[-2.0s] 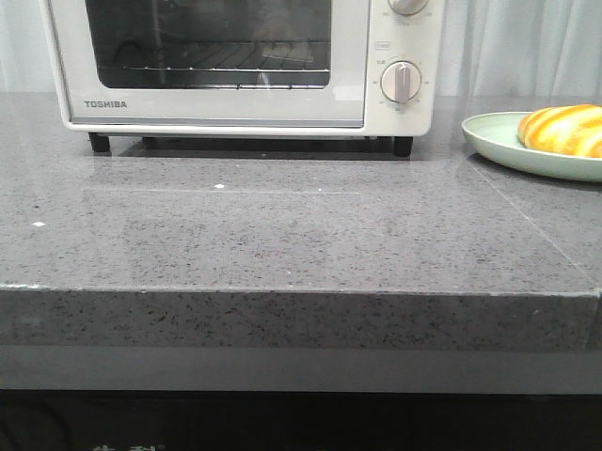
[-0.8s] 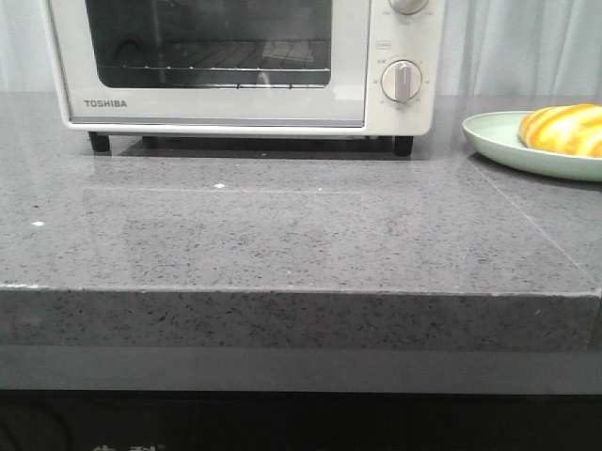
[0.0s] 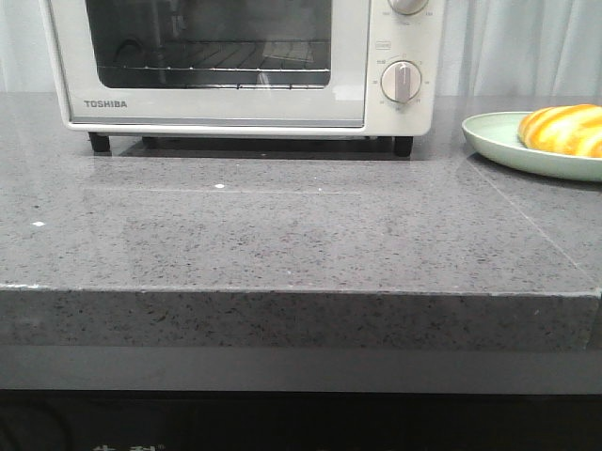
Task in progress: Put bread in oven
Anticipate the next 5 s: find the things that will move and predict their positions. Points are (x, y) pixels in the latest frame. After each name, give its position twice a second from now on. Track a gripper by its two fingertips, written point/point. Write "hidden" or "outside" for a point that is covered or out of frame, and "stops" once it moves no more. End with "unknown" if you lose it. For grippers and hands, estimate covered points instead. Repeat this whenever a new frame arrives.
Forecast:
oven door with glass window: (211, 62) (211, 62) (211, 62) (211, 62) (211, 62) (211, 62) (209, 61) (207, 61) (203, 73) (199, 106) (195, 140)

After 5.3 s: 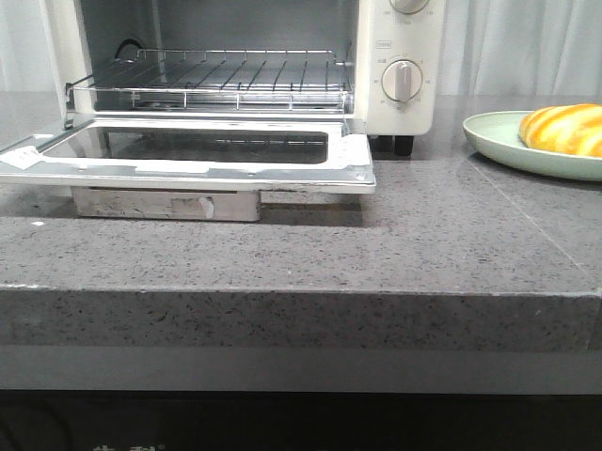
yellow croissant bread: (567, 131) (567, 131) (565, 128) (572, 74) (566, 29) (441, 27) (262, 37) (246, 44) (246, 52) stops
robot's right gripper: outside outside (580, 158)/outside (597, 128)/outside outside (465, 36)/(505, 45) (272, 58)/(311, 60) (243, 63)/(277, 61) (235, 48)/(293, 45) outside outside

